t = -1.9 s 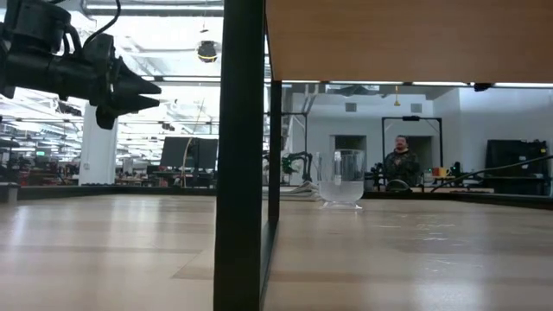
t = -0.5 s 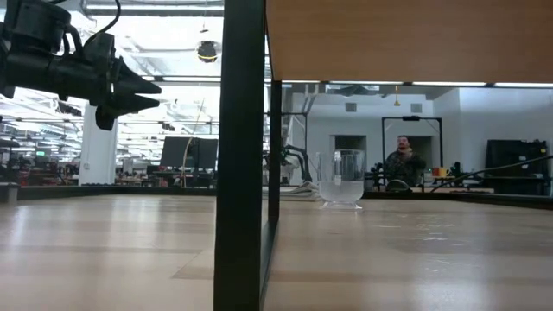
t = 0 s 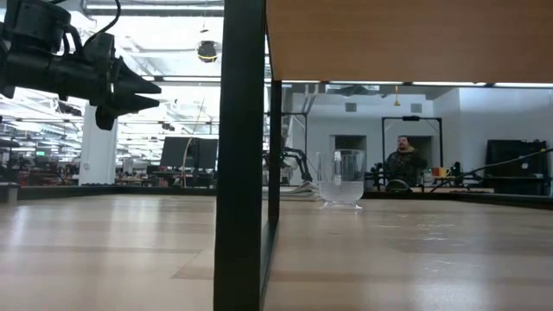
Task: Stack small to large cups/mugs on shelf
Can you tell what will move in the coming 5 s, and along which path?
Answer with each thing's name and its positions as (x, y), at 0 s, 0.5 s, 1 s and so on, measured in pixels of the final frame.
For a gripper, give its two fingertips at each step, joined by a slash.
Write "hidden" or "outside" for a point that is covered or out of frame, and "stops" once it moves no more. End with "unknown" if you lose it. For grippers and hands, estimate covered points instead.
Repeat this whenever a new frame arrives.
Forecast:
robot's left gripper: (159, 102)/(161, 91) (159, 103)/(161, 92) (159, 103)/(161, 92) (159, 103)/(161, 92) (158, 107)/(160, 96) (156, 113)/(159, 102) stops
robot's right gripper: (428, 56)/(431, 68) (415, 80)/(414, 93) (389, 97)/(387, 109) (369, 103)/(367, 113) (356, 120)/(353, 130) (346, 147)/(345, 153) stops

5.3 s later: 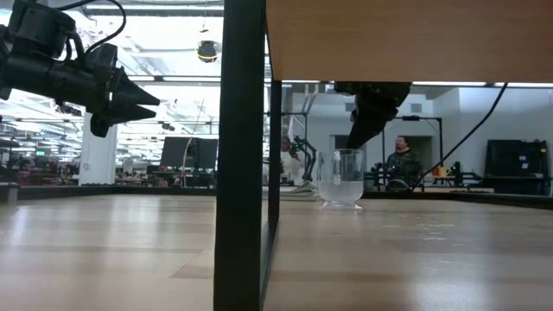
clear glass mug: (340, 179) (338, 179) (339, 179) (341, 178) (339, 173) (337, 150) (343, 98) (381, 64) hidden hidden hidden
robot's left gripper: (156, 114)/(159, 103) (156, 113)/(159, 103) (155, 114)/(158, 104) (155, 114)/(158, 104) (155, 114)/(158, 104) (155, 114)/(158, 104) (155, 115)/(158, 104) (147, 133)/(151, 124) stops
robot's right gripper: (346, 147)/(344, 153) (334, 154)/(331, 159) (334, 158)/(331, 161) (330, 158)/(330, 159) (333, 159)/(333, 159) (330, 135)/(330, 135) (337, 94)/(337, 94) (385, 59)/(385, 59) (448, 11)/(448, 11) outside outside

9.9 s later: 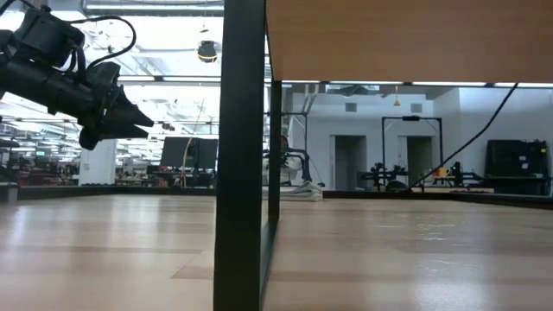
robot's left gripper: (146, 137)/(150, 127) (146, 136)/(151, 127) (143, 135)/(149, 129) (144, 135)/(150, 128) (149, 132)/(153, 123) (149, 130)/(153, 122) (148, 131)/(152, 124) (146, 134)/(150, 129) (144, 136)/(149, 131) (145, 135)/(148, 132) (145, 110)/(148, 107)
robot's right gripper: outside outside (470, 4)/(470, 12) outside outside (411, 37)/(411, 41) (423, 70)/(424, 74) (429, 90)/(431, 94) stops

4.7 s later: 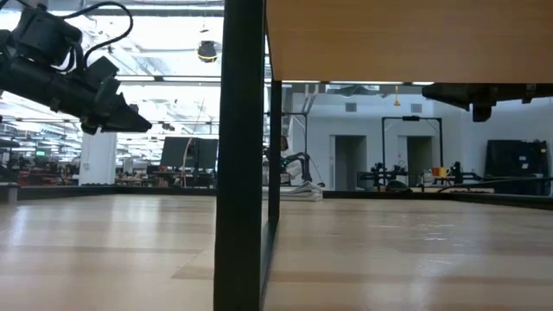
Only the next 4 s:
robot's left gripper: (147, 129)/(150, 127) (144, 110)/(147, 108) stops
robot's right gripper: (426, 91)/(427, 95) (426, 93)/(427, 96) (425, 95)/(427, 97) (426, 78)/(428, 81) (426, 82)/(427, 86) stops

